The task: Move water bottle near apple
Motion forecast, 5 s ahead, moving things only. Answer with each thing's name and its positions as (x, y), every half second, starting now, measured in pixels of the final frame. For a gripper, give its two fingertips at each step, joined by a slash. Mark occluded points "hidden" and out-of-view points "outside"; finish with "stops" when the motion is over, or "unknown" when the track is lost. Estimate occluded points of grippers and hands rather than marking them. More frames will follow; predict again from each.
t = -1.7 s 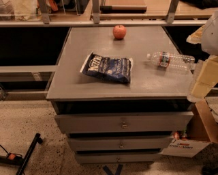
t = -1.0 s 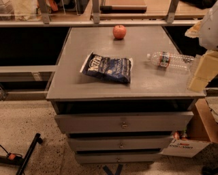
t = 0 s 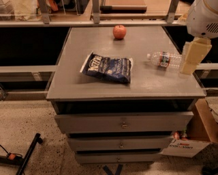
robot gripper: (184, 73)/(177, 22) (188, 72)/(182, 23) (192, 72)/(187, 24) (193, 71)/(189, 26) (188, 69)/(187, 27) (188, 71)/(188, 34) (186, 73)/(185, 40) (181, 74)/(179, 42) (174, 74)/(171, 42) (172, 72)/(170, 42) (170, 71)/(170, 42)

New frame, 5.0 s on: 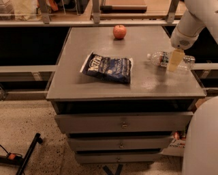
clear plastic water bottle: (172, 60) (172, 60) (172, 60) (172, 60) (172, 58) (171, 58) (169, 53) (165, 46) (157, 42) (148, 38) (144, 38)
robot gripper: (170, 71)/(170, 42) (169, 70)/(169, 45) (168, 69)/(169, 49) (167, 68)/(168, 51) (168, 66)/(169, 50) (167, 66)/(168, 50) (164, 61)/(166, 45) (161, 55)/(163, 38) (152, 50)/(155, 33) (144, 47)/(146, 30) (141, 46)/(142, 29)

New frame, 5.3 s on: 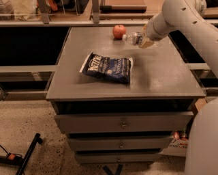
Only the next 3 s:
clear plastic water bottle: (144, 38) (140, 39) (138, 40) (135, 39) (133, 38) (132, 39) (132, 42)
robot gripper: (141, 48)/(142, 30) (138, 48)/(138, 32) (137, 49)/(136, 32) (134, 48)/(132, 31) (132, 47)/(130, 31) (132, 49)/(129, 28) (133, 55)/(127, 19)

